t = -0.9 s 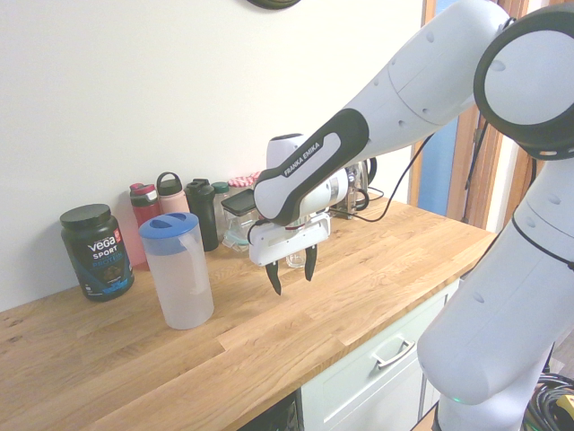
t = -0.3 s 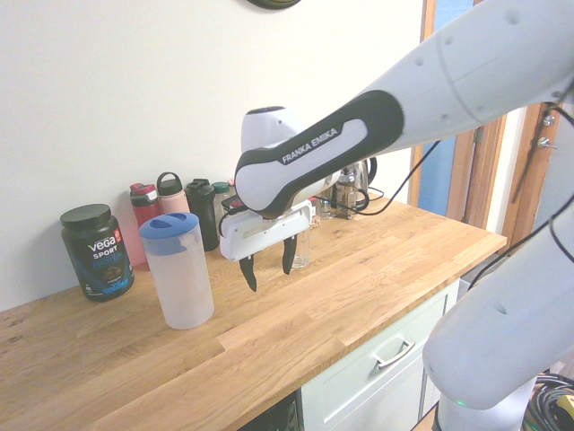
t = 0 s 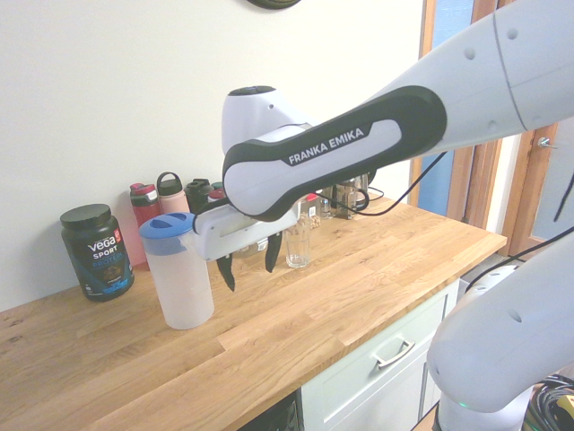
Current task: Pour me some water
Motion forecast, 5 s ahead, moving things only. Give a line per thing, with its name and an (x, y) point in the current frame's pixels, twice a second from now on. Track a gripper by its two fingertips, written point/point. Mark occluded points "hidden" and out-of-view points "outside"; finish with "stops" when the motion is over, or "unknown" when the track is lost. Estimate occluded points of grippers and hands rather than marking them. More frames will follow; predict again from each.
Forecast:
translucent pitcher with blue lid: (178, 270) (178, 270) (178, 270) (178, 269) (177, 268) (180, 267) (203, 259) (272, 257) (347, 242) (365, 210) (360, 207)
robot gripper: (233, 291)/(270, 273) (205, 283)/(243, 267) (177, 276)/(216, 260) (180, 267)/(213, 255) (186, 264)/(194, 260) (190, 263)/(198, 260) (219, 246)/(228, 242) (294, 232)/(299, 226) (370, 215)/(370, 210) (382, 185)/(380, 181) (367, 182)/(364, 178)

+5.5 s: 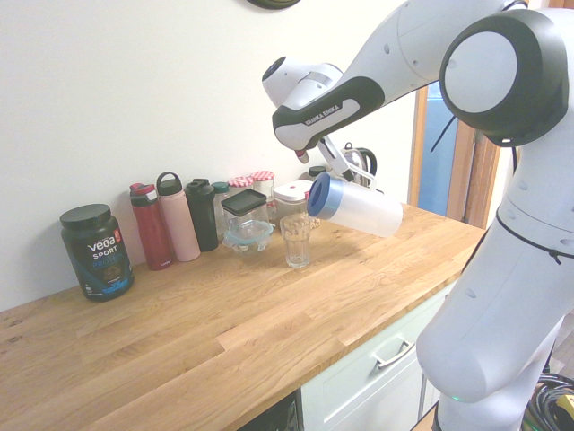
translucent pitcher with blue lid: (354, 205) (352, 205) (345, 195) (335, 179) (349, 202) (330, 220) (262, 226) (197, 229) (180, 252) (182, 264) (187, 270)
robot gripper: (352, 181)/(348, 177) (349, 181)/(345, 177) (345, 170)/(343, 166) (344, 153)/(344, 149) (366, 178)/(369, 174) (351, 202)/(357, 197) (276, 217)/(285, 213) (201, 221)/(211, 217) (183, 245)/(192, 242) (186, 259)/(196, 254) (192, 266)/(203, 260)

